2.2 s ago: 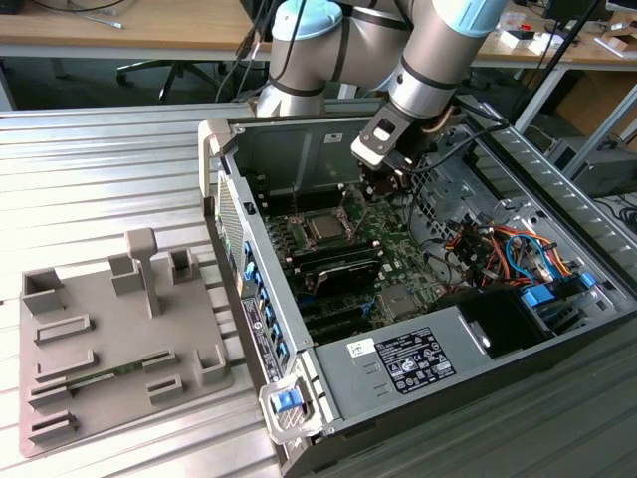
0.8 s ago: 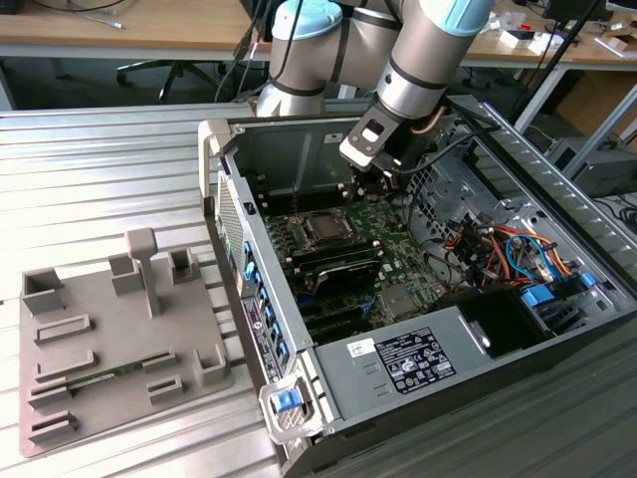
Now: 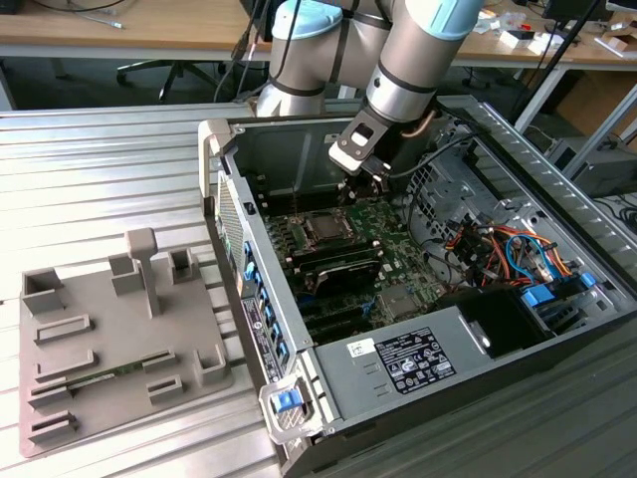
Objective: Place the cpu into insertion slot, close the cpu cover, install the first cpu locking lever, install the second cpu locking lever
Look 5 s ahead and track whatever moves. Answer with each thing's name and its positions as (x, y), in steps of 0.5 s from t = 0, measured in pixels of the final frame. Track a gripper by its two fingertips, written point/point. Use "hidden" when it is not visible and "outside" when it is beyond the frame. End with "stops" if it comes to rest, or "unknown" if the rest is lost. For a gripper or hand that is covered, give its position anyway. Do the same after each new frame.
gripper: (349, 198)/(349, 198) (343, 202)/(343, 202) (337, 206)/(337, 206) (334, 207)/(334, 207) (333, 208)/(332, 208) (323, 218)/(323, 218) (323, 220)/(322, 219) (322, 221)/(322, 221) (324, 219)/(323, 219) (330, 217)/(330, 217) (338, 212)/(338, 211)

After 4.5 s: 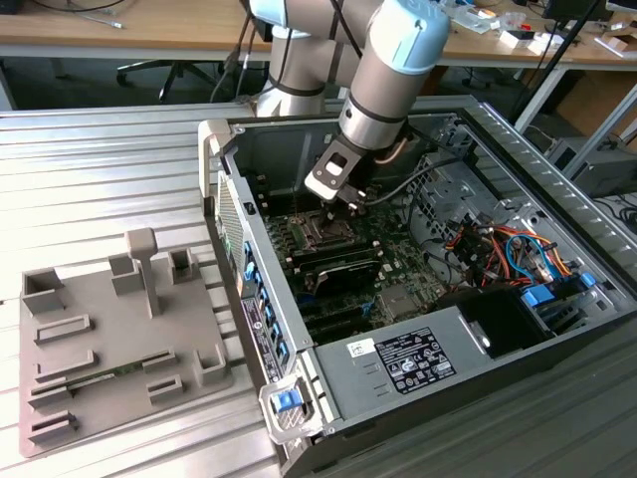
gripper: (330, 217)/(330, 217) (338, 212)/(338, 211) (341, 204)/(341, 204) stops

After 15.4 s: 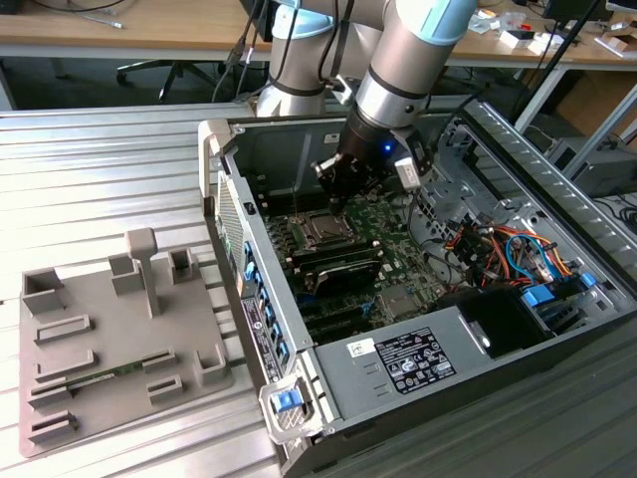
gripper: (338, 206)/(337, 206) (338, 207)/(338, 207) (338, 207)/(338, 207) (338, 208)/(338, 208) (338, 208)/(338, 208) (338, 208)/(337, 208) (339, 208)/(339, 208) (344, 207)/(343, 207) (344, 205)/(344, 205) (334, 205)/(334, 205) (321, 208)/(320, 208)

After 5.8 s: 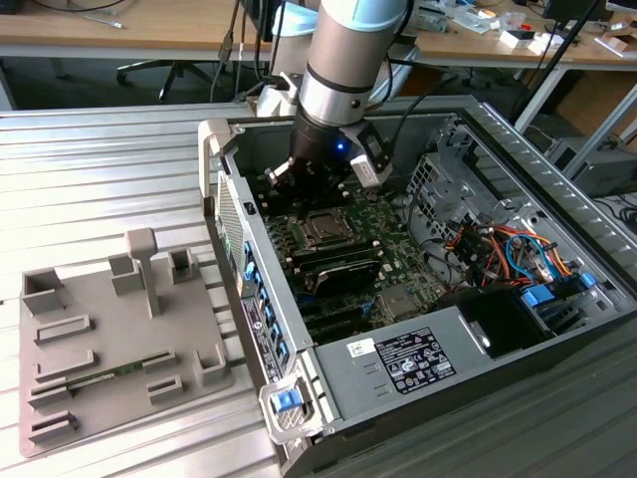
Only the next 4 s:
metal cpu locking lever: (295, 200) (295, 200) (295, 200) (295, 200) (295, 200) (296, 199) (298, 198) (300, 197) (312, 202)
gripper: (303, 211)/(302, 211) (292, 205)/(292, 205) (288, 199)/(288, 199) (288, 192)/(288, 192) (290, 189)/(290, 190) (297, 188)/(296, 188) (299, 187)/(299, 188) (302, 188)/(302, 188) (305, 188)/(305, 188)

